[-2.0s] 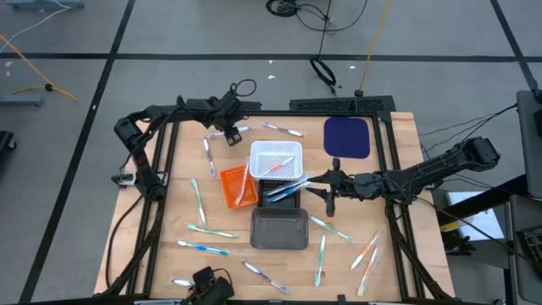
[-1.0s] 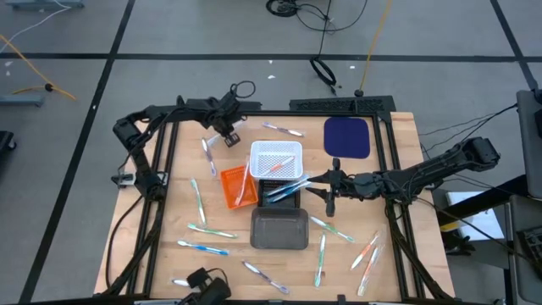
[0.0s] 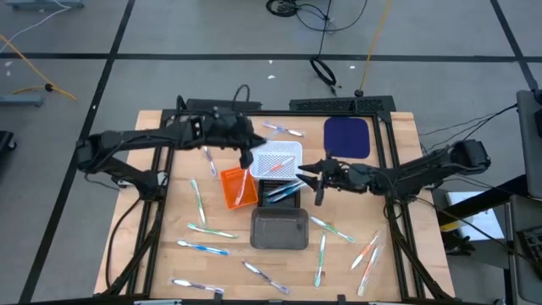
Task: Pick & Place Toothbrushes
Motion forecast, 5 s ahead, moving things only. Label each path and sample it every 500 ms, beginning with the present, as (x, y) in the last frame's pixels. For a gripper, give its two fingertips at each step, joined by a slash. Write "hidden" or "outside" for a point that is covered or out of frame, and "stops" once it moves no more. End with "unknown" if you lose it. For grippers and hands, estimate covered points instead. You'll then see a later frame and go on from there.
blue toothbrush in wrapper: (264, 141) (279, 161) (286, 165) (290, 169) (291, 171) (293, 173) (294, 180) (289, 186) (279, 191) (275, 192) (280, 190)
robot's left gripper: (266, 141)/(266, 141) (278, 161)/(278, 161) (293, 172)/(293, 173) (289, 165)/(289, 165) (294, 169)/(294, 169) (296, 172)/(296, 172) (292, 169)/(293, 176) (274, 174)/(275, 183) stops
robot's right gripper: (296, 174)/(298, 168) (294, 164)/(296, 158) (295, 167)/(295, 160) (293, 171)/(294, 164) (295, 168)/(295, 161) (294, 166)/(295, 165) (294, 173)/(294, 172) (290, 182)/(290, 181) (272, 184)/(272, 183) (268, 187)/(268, 186) (267, 193)/(268, 183)

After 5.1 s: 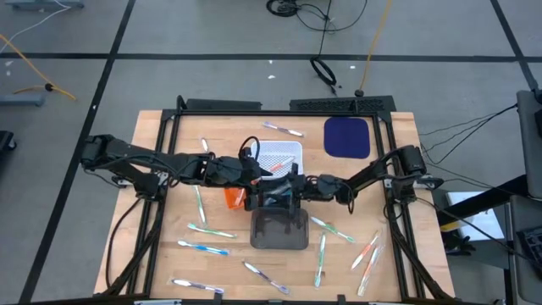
green toothbrush in wrapper: (332, 229) (332, 229) (332, 229) (332, 229) (332, 229) (332, 228) (334, 223) (328, 210) (315, 197) (308, 190) (304, 188)
robot's left gripper: (273, 174)/(274, 183) (273, 174)/(274, 183) (273, 174)/(274, 183) (273, 174)/(275, 183) (275, 173)/(276, 182) (275, 173)/(276, 182) (275, 173)/(276, 182) (276, 172)/(278, 182) (285, 171)/(287, 180) (300, 177)/(301, 186) (301, 177)/(301, 187)
robot's right gripper: (267, 194)/(268, 182) (281, 183)/(283, 169) (304, 213)/(303, 201) (323, 230)/(323, 219) (333, 234)/(334, 225) (334, 234)/(336, 225) (338, 222)/(338, 221) (333, 210)/(333, 210) (317, 200)/(317, 200) (310, 190)/(310, 190) (309, 189)/(309, 189)

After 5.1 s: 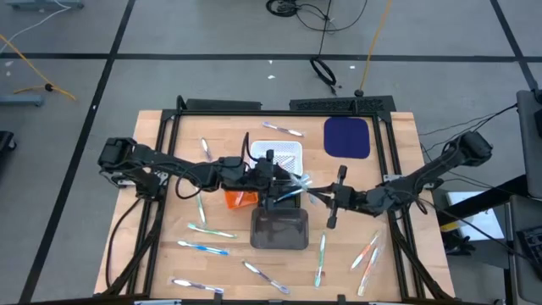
green toothbrush in wrapper: (303, 188) (301, 189) (294, 191) (278, 209) (268, 220) (266, 220) (275, 220) (284, 223) stops
robot's left gripper: (301, 177)/(302, 187) (301, 182)/(301, 183) (297, 187)/(297, 188) (282, 207)/(282, 208) (273, 213)/(273, 214) (272, 215)/(273, 216) (272, 211)/(274, 220) (267, 218)/(267, 226) (234, 228)/(235, 237) (222, 228)/(224, 237) (217, 229)/(219, 237)
robot's right gripper: (307, 189)/(307, 189) (306, 189)/(306, 189) (306, 191)/(308, 184) (309, 195)/(311, 186) (309, 201)/(310, 193) stops

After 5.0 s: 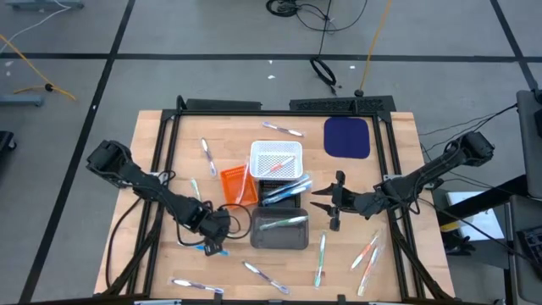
green toothbrush in wrapper: (212, 231) (212, 232) (215, 231) (245, 219) (278, 198) (280, 195) (279, 196) (279, 202) (280, 221) (279, 228) (278, 235)
robot's left gripper: (217, 229)/(219, 237) (214, 228)/(215, 232) (215, 230)/(215, 230) (246, 218)/(247, 218) (279, 199)/(279, 199) (282, 192)/(282, 193) (282, 192)/(282, 193) (281, 191)/(282, 200) (276, 199)/(276, 208) (266, 199)/(267, 207) (262, 199)/(264, 207)
robot's right gripper: (310, 201)/(312, 193) (310, 201)/(312, 193) (310, 201)/(312, 193) (310, 201)/(311, 193) (300, 201)/(300, 192) (289, 196)/(290, 187) (283, 194)/(283, 193) (283, 201)/(283, 200) (286, 218)/(286, 217) (281, 227)/(281, 226) (282, 234)/(281, 228)

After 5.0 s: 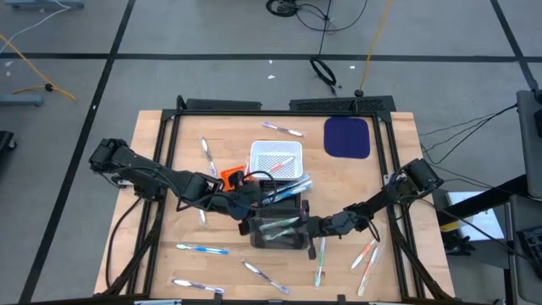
green toothbrush in wrapper: (199, 202) (199, 202) (199, 202) (199, 202) (199, 202) (199, 203) (205, 203) (219, 202) (241, 209) (266, 222) (285, 233)
robot's left gripper: (262, 199)/(264, 207) (259, 198)/(261, 206) (227, 187)/(233, 191) (199, 192)/(206, 194) (193, 198)/(200, 199) (194, 202)/(201, 203) (194, 202)/(195, 202) (210, 202)/(210, 202) (245, 218)/(245, 218) (272, 235)/(272, 236) (288, 240)/(288, 241)
robot's right gripper: (282, 234)/(281, 228) (285, 228)/(286, 214) (297, 232)/(297, 218) (300, 236)/(299, 222) (300, 237)/(299, 223) (300, 237)/(299, 223) (300, 237)/(299, 223) (300, 237)/(299, 223) (299, 237)/(298, 223) (292, 235)/(291, 221) (291, 234)/(290, 221)

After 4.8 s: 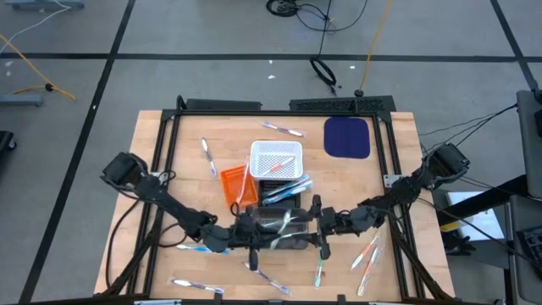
green toothbrush in wrapper: (281, 230) (291, 237) (285, 230) (288, 231) (292, 232) (292, 232) (285, 227) stops
robot's left gripper: (281, 236)/(281, 236) (292, 239)/(293, 239) (286, 232)/(286, 232) (292, 232)/(292, 233) (293, 233)/(293, 234) (286, 235)/(287, 244) (273, 234)/(275, 243) stops
robot's right gripper: (292, 234)/(290, 221) (292, 236)/(290, 223) (291, 236)/(290, 223) (292, 237)/(290, 224) (291, 232)/(291, 231) (291, 231)/(291, 230) (283, 227)/(283, 226) (282, 229)/(282, 224) (282, 234)/(283, 220) (288, 226)/(289, 211) (317, 256)/(313, 242)

